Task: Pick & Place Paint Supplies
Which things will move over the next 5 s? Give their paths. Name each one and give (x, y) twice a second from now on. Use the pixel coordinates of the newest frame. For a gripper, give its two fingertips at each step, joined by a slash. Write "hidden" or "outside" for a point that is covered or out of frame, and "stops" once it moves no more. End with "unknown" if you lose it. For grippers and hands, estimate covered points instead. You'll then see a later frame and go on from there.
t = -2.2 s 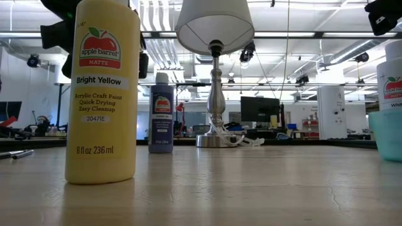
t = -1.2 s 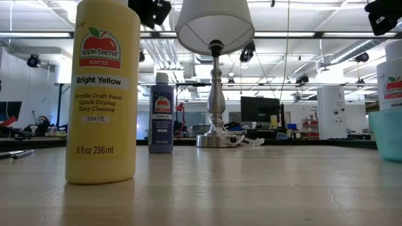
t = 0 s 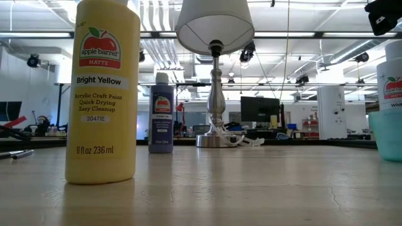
left gripper: outside outside (60, 30)/(51, 34) (42, 96)/(28, 96) (35, 133)/(17, 129) (42, 142)/(21, 138) (48, 152)/(25, 148) (47, 152)/(24, 148) (44, 152)/(25, 149) (42, 153)/(28, 150) (41, 153)/(29, 150)

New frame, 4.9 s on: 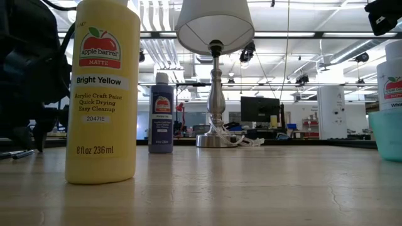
dark marker pen: (23, 154) (23, 154) (23, 154) (22, 154) (13, 153) (20, 151) (31, 139) (38, 126) (50, 104) hidden hidden
dark paintbrush: (9, 154) (9, 154) (9, 154) (8, 154) (7, 153) (12, 152) (20, 140) (25, 125) (36, 104) hidden hidden
left gripper: (41, 153)/(29, 150) (41, 153)/(30, 150) (40, 153)/(30, 150) (38, 153)/(32, 151) (40, 152)/(35, 151) (51, 150)/(46, 148) (62, 137)/(57, 136) (72, 127)/(66, 127) (80, 105)/(74, 104) outside outside

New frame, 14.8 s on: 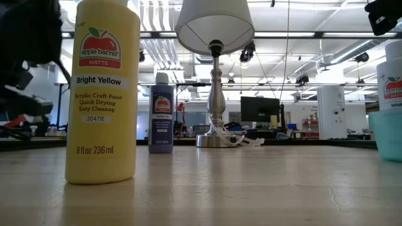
left gripper: outside outside outside outside outside outside outside (28, 131)/(8, 127) (24, 137)/(6, 133) (17, 148)/(3, 144) (9, 158)/(0, 154)

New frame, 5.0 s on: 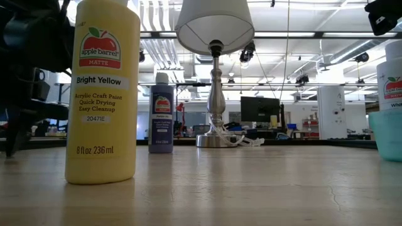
black-handled paintbrush: hidden hidden hidden hidden hidden hidden (8, 151) (26, 143) hidden hidden hidden
left gripper: (9, 158)/(0, 154) (5, 158)/(0, 156) (3, 158)/(0, 157) (3, 158)/(0, 157) (3, 158)/(0, 157) (3, 158)/(0, 157) (21, 153)/(17, 151) (59, 132)/(54, 131) outside outside outside

